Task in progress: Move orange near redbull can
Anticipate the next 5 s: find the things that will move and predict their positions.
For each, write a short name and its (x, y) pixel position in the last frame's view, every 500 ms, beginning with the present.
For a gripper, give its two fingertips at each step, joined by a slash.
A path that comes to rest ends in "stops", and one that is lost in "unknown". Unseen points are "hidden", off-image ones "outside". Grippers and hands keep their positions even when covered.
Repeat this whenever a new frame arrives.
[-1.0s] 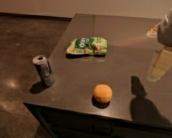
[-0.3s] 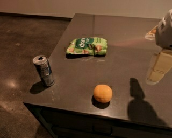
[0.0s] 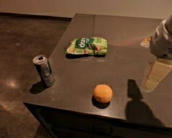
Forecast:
orange: (103, 94) (103, 94) (103, 94) (103, 94) (103, 93) (103, 91) (104, 90) (103, 85) (101, 82) (91, 79) (80, 78)
robot gripper: (141, 45)/(145, 91) (129, 60)/(133, 108) (118, 69)/(122, 118) (107, 74)/(111, 125) (101, 76)/(104, 120) (99, 78)/(100, 110) (96, 79)/(96, 99) (95, 76)/(95, 96) (93, 73)/(92, 92) (84, 69)/(83, 88) (73, 68)/(71, 87)

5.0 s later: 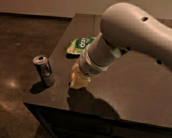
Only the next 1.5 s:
orange: (80, 78) (72, 79) (67, 79) (65, 78)
robot gripper: (73, 68)/(71, 87) (65, 69)/(63, 87) (60, 70)/(58, 87) (58, 70)/(56, 88)

